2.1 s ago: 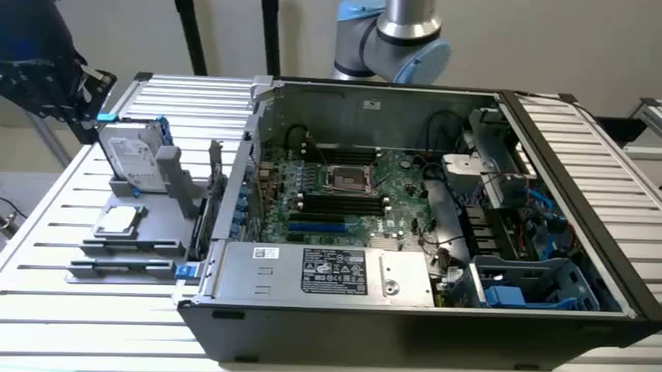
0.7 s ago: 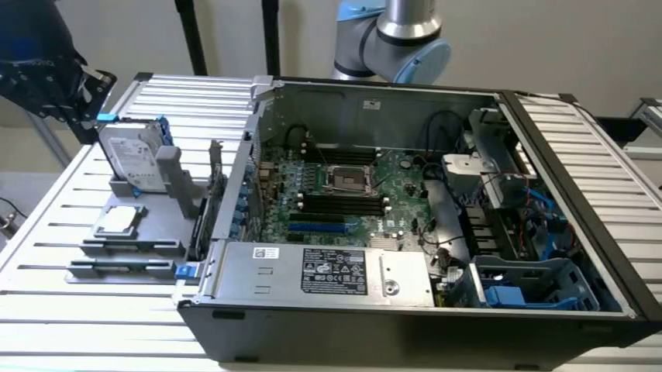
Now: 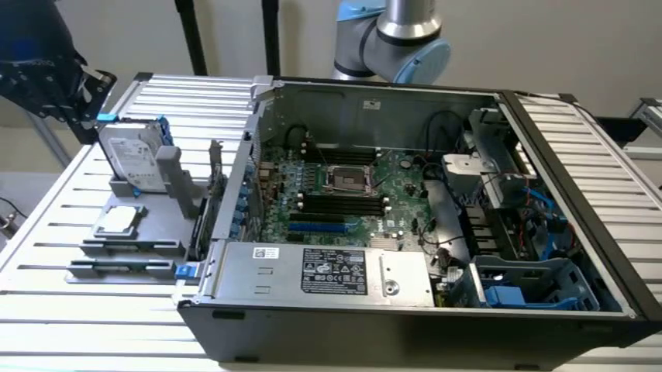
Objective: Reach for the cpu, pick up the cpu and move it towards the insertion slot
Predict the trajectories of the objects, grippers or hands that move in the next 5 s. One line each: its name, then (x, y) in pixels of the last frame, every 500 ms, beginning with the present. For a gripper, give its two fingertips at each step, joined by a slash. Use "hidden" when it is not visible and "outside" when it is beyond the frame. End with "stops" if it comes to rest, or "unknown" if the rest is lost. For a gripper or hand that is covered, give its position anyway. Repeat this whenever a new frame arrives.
gripper: (97, 147)/(97, 147) (95, 147)/(94, 147) (86, 148)/(86, 148) (83, 149)/(82, 149) (85, 149)/(79, 149) (95, 150)/(69, 149) (103, 153)/(64, 151) (108, 158)/(64, 155) (110, 162)/(66, 160) (112, 167)/(69, 165) (113, 172)/(71, 169)

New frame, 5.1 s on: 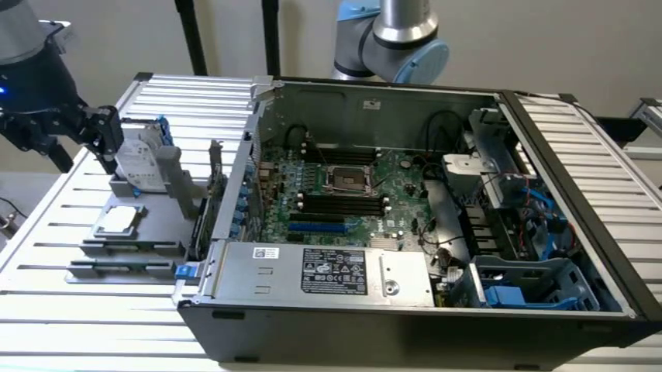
gripper: (114, 173)/(72, 170) (115, 177)/(74, 175) (117, 181)/(76, 180) (118, 186)/(78, 184) (120, 190)/(80, 188) (122, 194)/(82, 192) (123, 197)/(85, 196) (125, 201)/(87, 199) (126, 205)/(89, 204) (128, 208)/(91, 207) (130, 212)/(93, 210)

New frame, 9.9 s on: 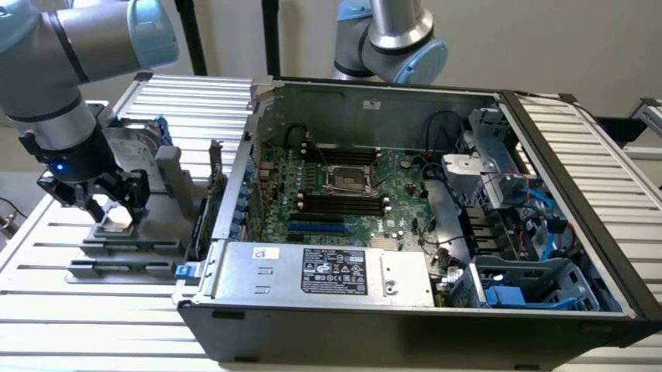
square silver CPU: (118, 219) (118, 219) (118, 219) (119, 219) (119, 219) (119, 219) (119, 219) (115, 212) (110, 204) (103, 195) (99, 185)
gripper: (134, 217)/(98, 216) (134, 217)/(98, 216) (134, 217)/(99, 216) (132, 217)/(102, 217) (131, 217)/(102, 217) (131, 217)/(102, 217) (131, 217)/(102, 217) (129, 214)/(100, 213) (125, 206)/(95, 205) (121, 198)/(90, 197) (118, 189)/(85, 188)

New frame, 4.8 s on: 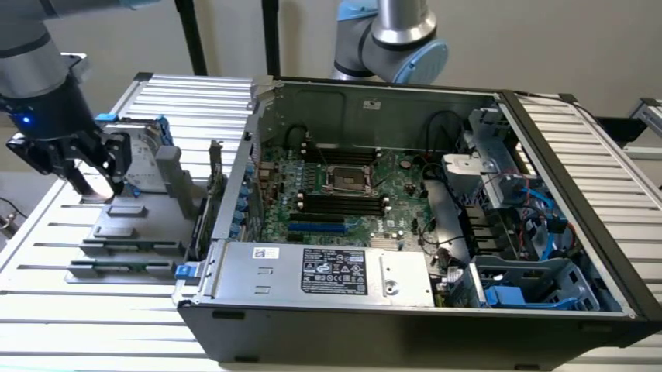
square silver CPU: (99, 189) (99, 179) (103, 169) (114, 159) (124, 148) (140, 143) (158, 140) (175, 137) (193, 135) (212, 134) (231, 132)
gripper: (119, 193)/(87, 192) (118, 184)/(85, 183) (126, 176)/(92, 174) (138, 167)/(103, 166) (152, 159)/(116, 157) (168, 154)/(131, 152) (185, 152)/(149, 150) (203, 149)/(167, 148) (220, 148)/(185, 146) (238, 147)/(203, 146) (255, 147)/(221, 146)

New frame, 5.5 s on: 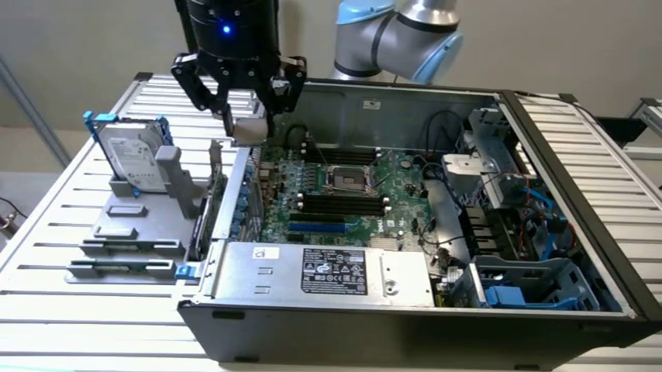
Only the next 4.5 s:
square silver CPU: (250, 131) (268, 131) (286, 131) (304, 130) (315, 126) (325, 122) (335, 117) (344, 112) (349, 107) (352, 104)
gripper: (273, 148)/(239, 146) (290, 149)/(256, 147) (307, 150)/(273, 149) (323, 149)/(290, 148) (334, 145)/(302, 144) (343, 140)/(311, 139) (351, 135)/(320, 134) (359, 130)/(329, 129) (365, 125)/(335, 123) (367, 120)/(338, 119)

